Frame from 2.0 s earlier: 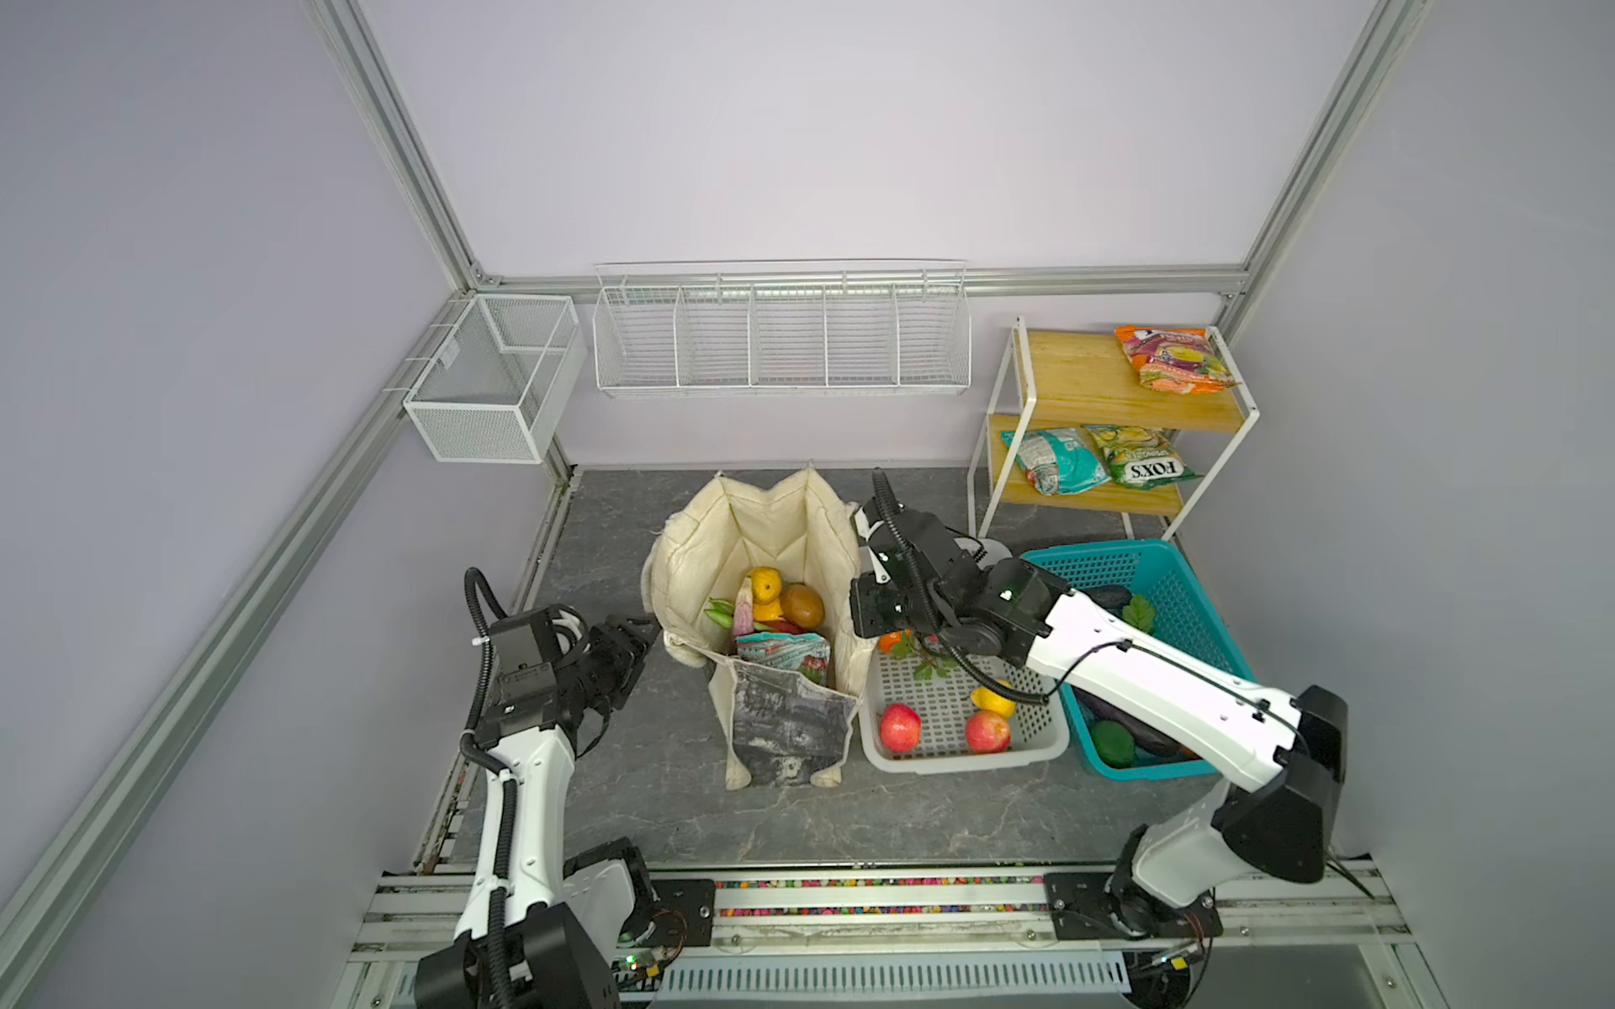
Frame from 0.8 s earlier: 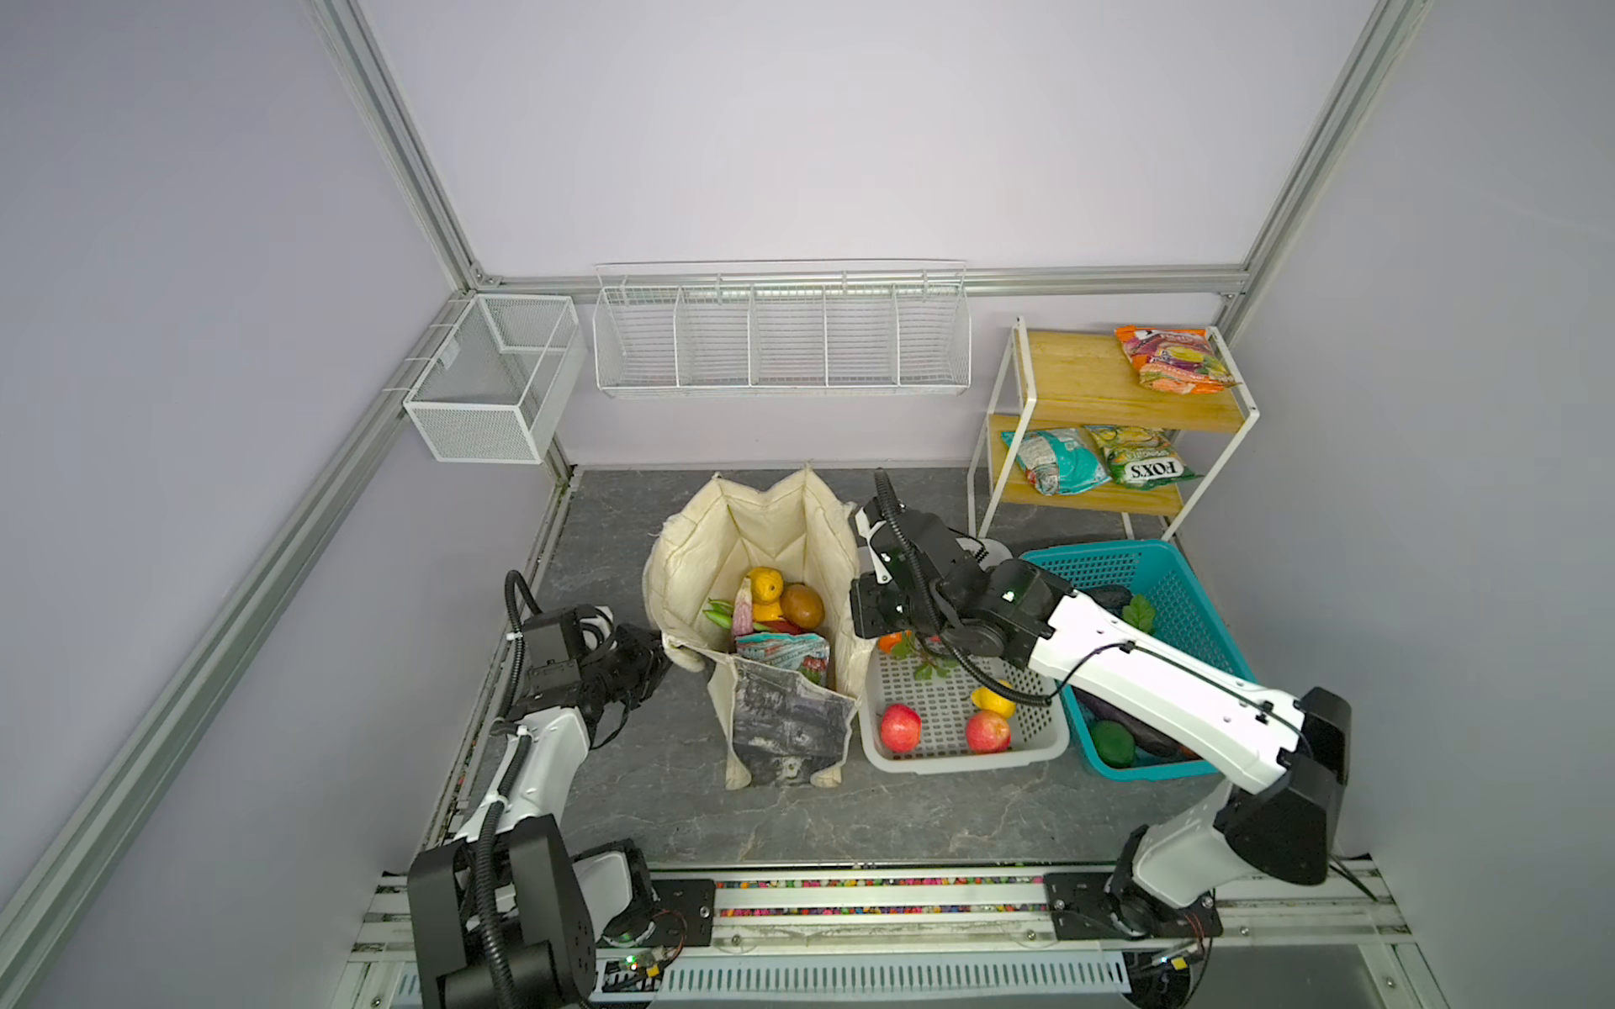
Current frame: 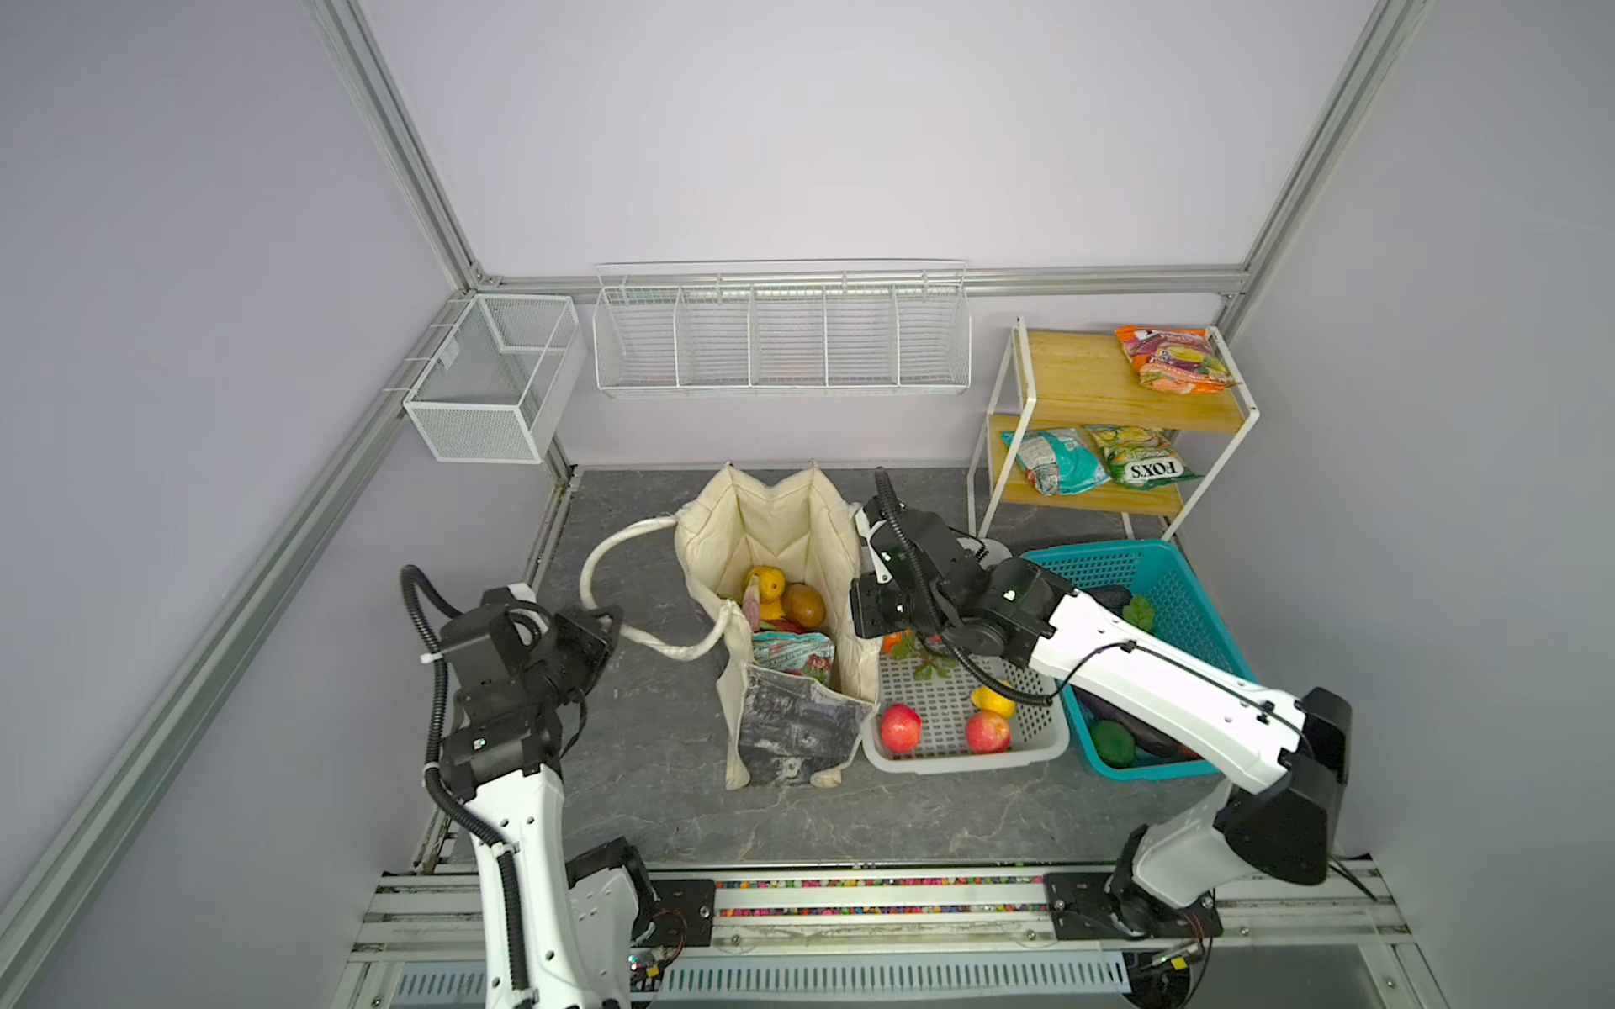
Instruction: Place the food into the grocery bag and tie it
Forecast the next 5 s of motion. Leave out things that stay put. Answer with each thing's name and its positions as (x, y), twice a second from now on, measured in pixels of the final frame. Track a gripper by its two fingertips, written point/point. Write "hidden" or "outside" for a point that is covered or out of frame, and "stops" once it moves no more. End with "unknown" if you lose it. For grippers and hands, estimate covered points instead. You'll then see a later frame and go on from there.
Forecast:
robot's left gripper: (616, 616)/(618, 612) (576, 562)/(578, 557) (579, 549)/(582, 544) (578, 547)/(580, 543) (576, 547)/(579, 543) (576, 547)/(579, 543) (577, 547)/(579, 542) (576, 547)/(579, 542) (597, 508)/(599, 504) (669, 458)/(672, 455) (720, 453)/(724, 450)
robot's right gripper: (850, 595)/(854, 595) (832, 587)/(862, 580) (930, 540)/(971, 550) (889, 585)/(917, 601) (864, 589)/(885, 604) (851, 588)/(867, 600) (858, 588)/(864, 592) (892, 560)/(898, 564) (907, 495)/(912, 498) (841, 492)/(844, 493) (769, 490)/(771, 490)

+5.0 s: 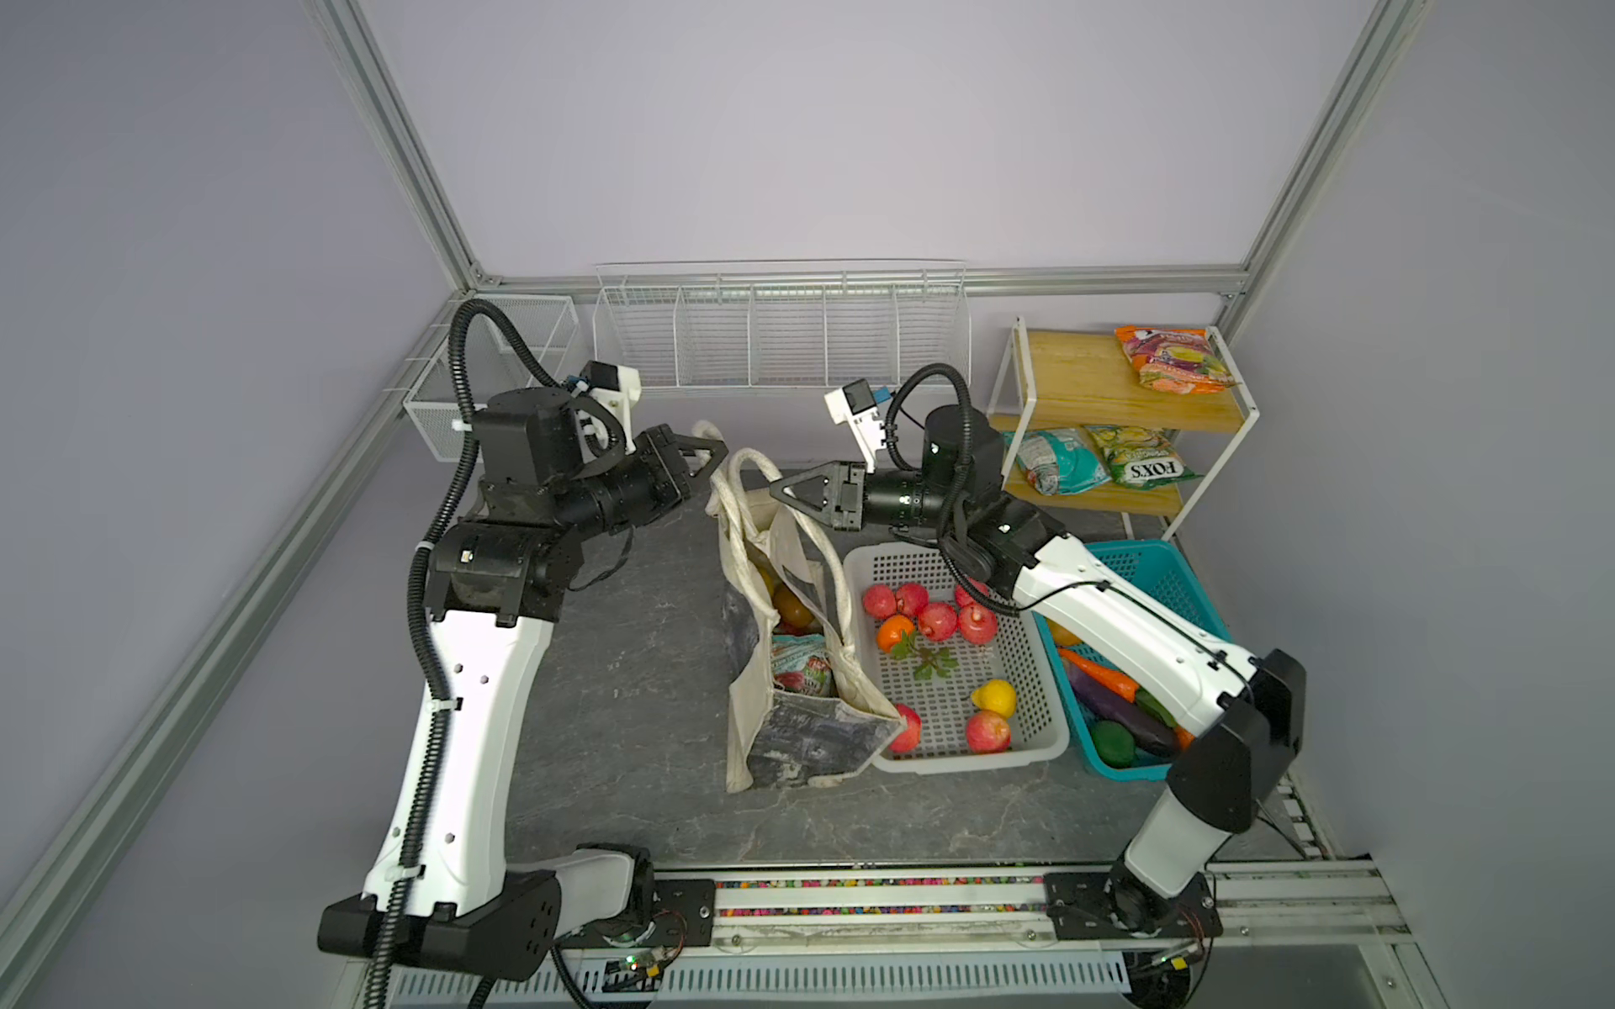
robot's left gripper: (720, 453)/(724, 450) (738, 461)/(742, 458) (746, 483)/(750, 481) (740, 511)/(757, 503) (703, 513)/(739, 498) (675, 483)/(692, 458) (713, 442)/(718, 419) (727, 441)/(732, 417) (735, 433)/(737, 419) (738, 433)/(739, 429) (722, 446)/(723, 443)
robot's right gripper: (769, 490)/(771, 490) (729, 497)/(731, 496) (722, 466)/(723, 466) (720, 452)/(722, 452) (728, 438)/(730, 438) (738, 449)/(739, 449) (740, 446)/(741, 446) (740, 450)/(741, 450) (742, 458)/(744, 458) (741, 470)/(746, 468) (746, 474)/(756, 469)

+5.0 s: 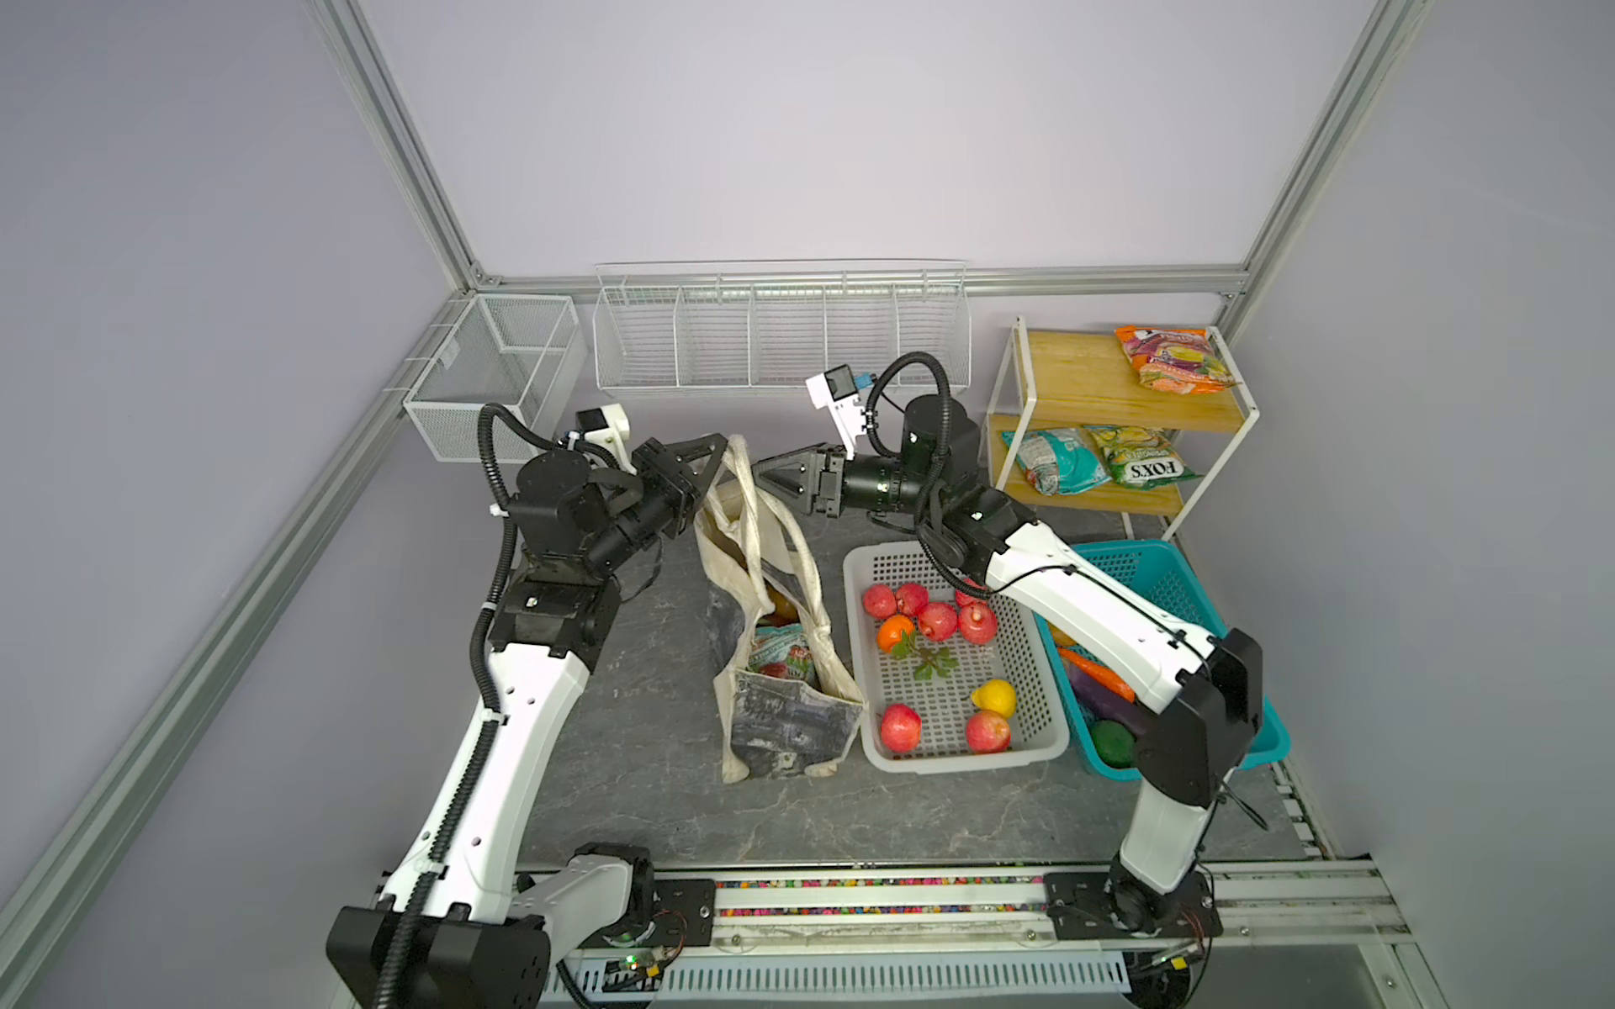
robot's left gripper: (722, 446)/(723, 443) (724, 448)/(725, 444) (730, 449)/(731, 446) (737, 451)/(738, 447) (759, 451)/(760, 448) (761, 451)/(763, 448) (761, 450)/(762, 447) (761, 452)/(762, 449) (761, 462)/(762, 458) stops
robot's right gripper: (746, 474)/(756, 469) (787, 463)/(802, 454) (806, 514)/(817, 507) (785, 566)/(794, 556) (785, 567)/(793, 553) (780, 566)/(787, 547) (761, 556)/(770, 537) (750, 528)/(758, 513) (744, 495)/(753, 488) stops

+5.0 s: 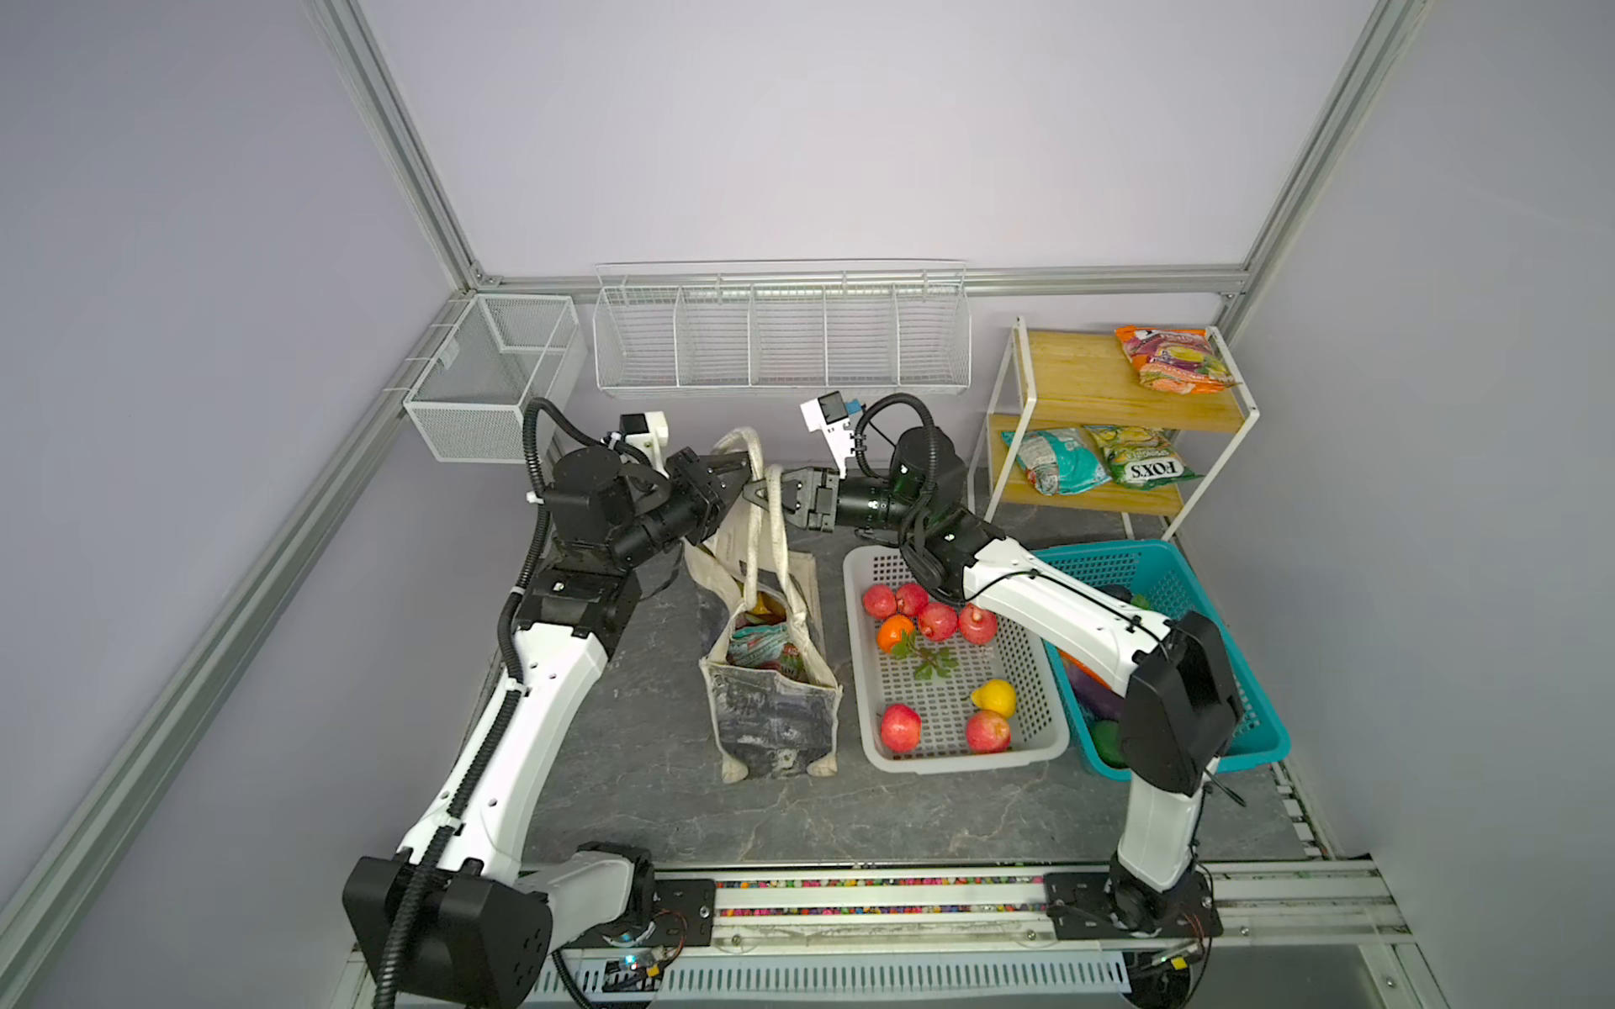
cream canvas grocery bag: (765, 626) (770, 626) (769, 626) (767, 629) (765, 634) (765, 639) (766, 641) (772, 646) (782, 660) stops
robot's left gripper: (754, 463)/(755, 460) (757, 456)/(757, 453) (751, 459)/(752, 456) (735, 470)/(736, 468) (724, 495)/(726, 493) (707, 509)/(708, 506) (672, 523)/(673, 520) (624, 552)/(625, 549) (593, 582)/(593, 578) (601, 589)/(600, 586) (604, 560)/(604, 557)
robot's right gripper: (743, 490)/(747, 489) (742, 497)/(745, 496) (742, 497)/(743, 497) (760, 518)/(761, 517) (778, 526)/(780, 525) (803, 525)/(806, 524) (823, 533)/(827, 532) (860, 557)/(863, 556) (897, 585)/(901, 585) (919, 606)/(922, 606) (896, 595)/(901, 594)

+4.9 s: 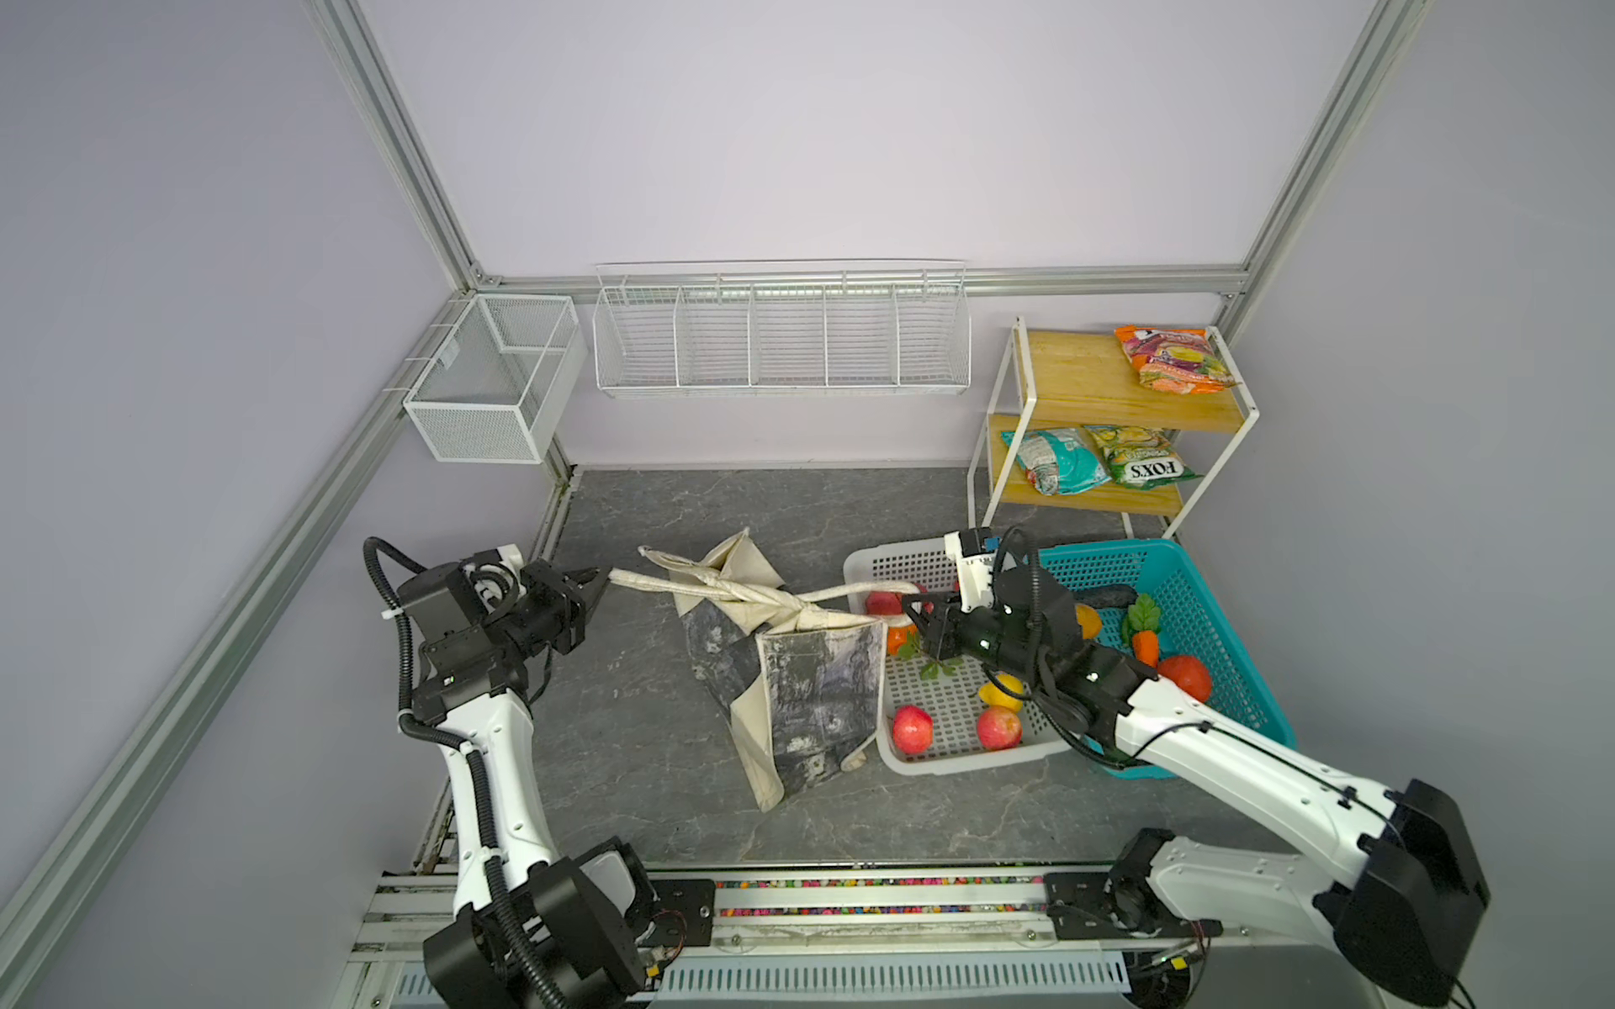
cream canvas grocery bag: (785, 666) (777, 663) (777, 663) (777, 663) (780, 651) (785, 661) (785, 659) (784, 653) (780, 652) (762, 651) (755, 651)
robot's left gripper: (606, 569)/(606, 566) (609, 552)/(609, 549) (610, 549)/(611, 546) (612, 547)/(612, 544) (605, 550)/(606, 547) (607, 575)/(607, 572) (610, 556)/(610, 553) (643, 504)/(644, 501) (635, 517)/(647, 492) (591, 524)/(628, 485) (598, 530)/(633, 490)
robot's right gripper: (903, 600)/(907, 599) (874, 582)/(896, 575) (857, 578)/(899, 562) (868, 554)/(871, 552) (895, 580)/(899, 579) (901, 600)/(904, 600) (898, 593)/(902, 593) (905, 589)/(911, 588) (892, 599)/(922, 593) (900, 587)/(947, 573) (900, 586)/(950, 569)

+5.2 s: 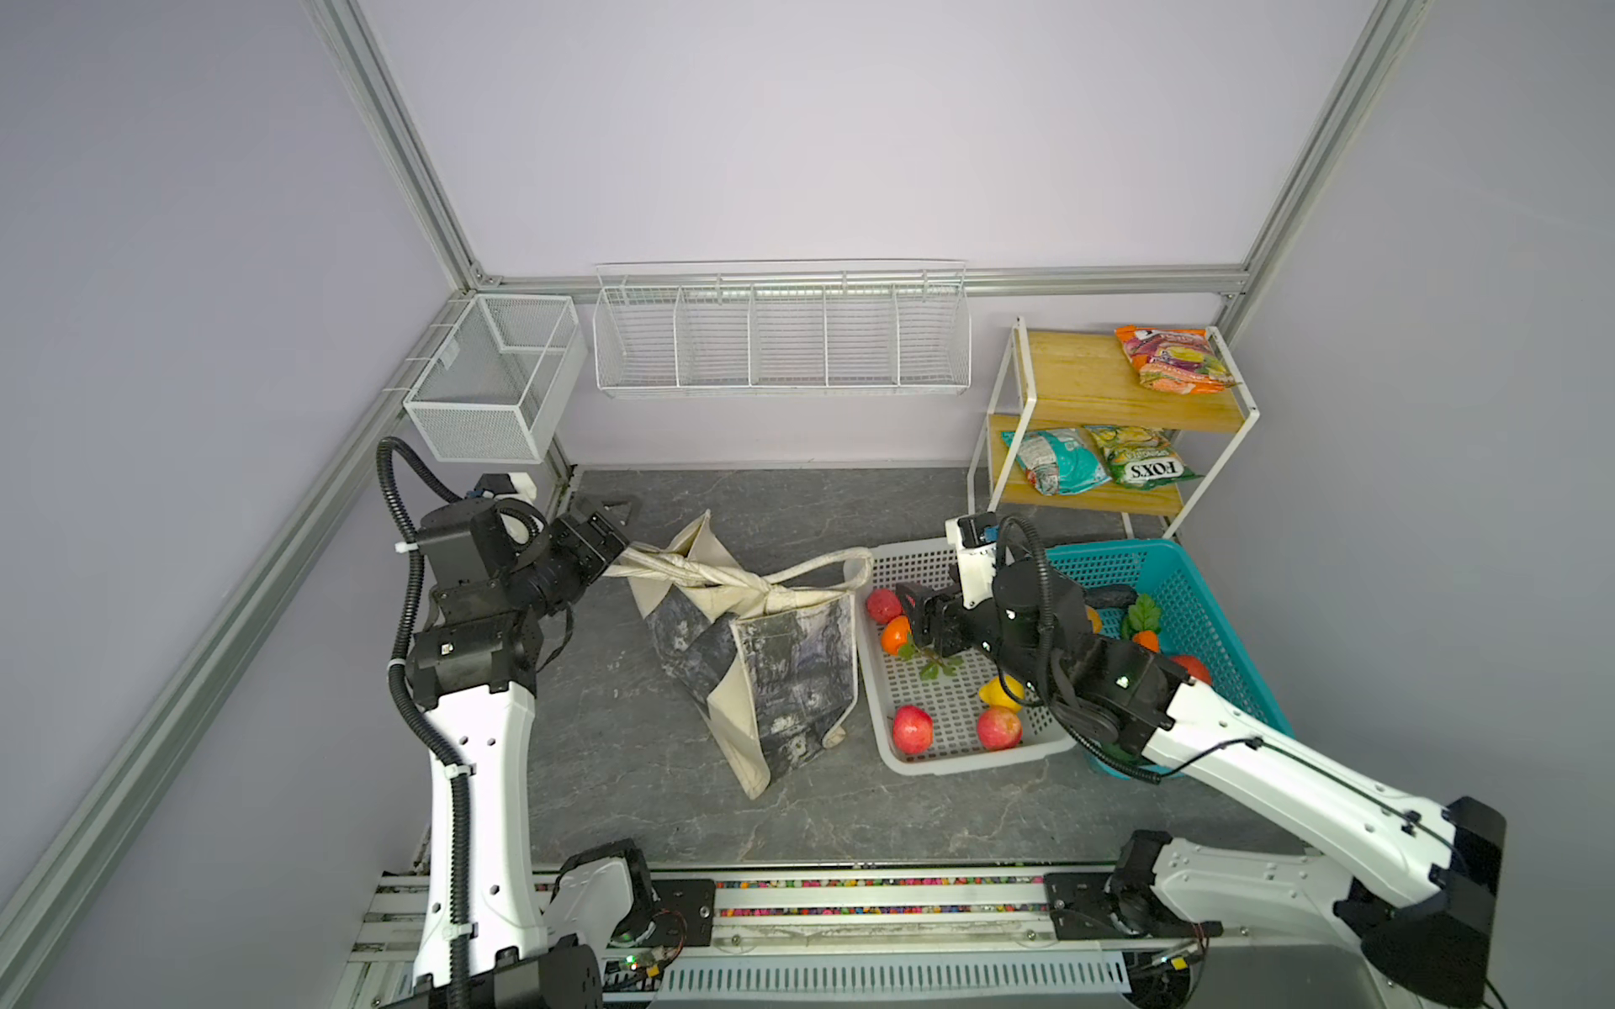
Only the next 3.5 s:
robot's left gripper: (601, 545)/(637, 503) (616, 595)/(656, 548) (524, 589)/(591, 548) (459, 635)/(530, 576) (496, 703)/(541, 649) (550, 660)/(597, 623) (561, 656)/(613, 624) (582, 620)/(640, 598)
robot's right gripper: (897, 587)/(948, 571) (897, 587)/(949, 571) (925, 571)/(979, 559) (988, 563)/(1044, 560) (1037, 587)/(1103, 591) (1044, 603)/(1112, 605) (1058, 572)/(1123, 579) (1057, 591)/(1114, 594)

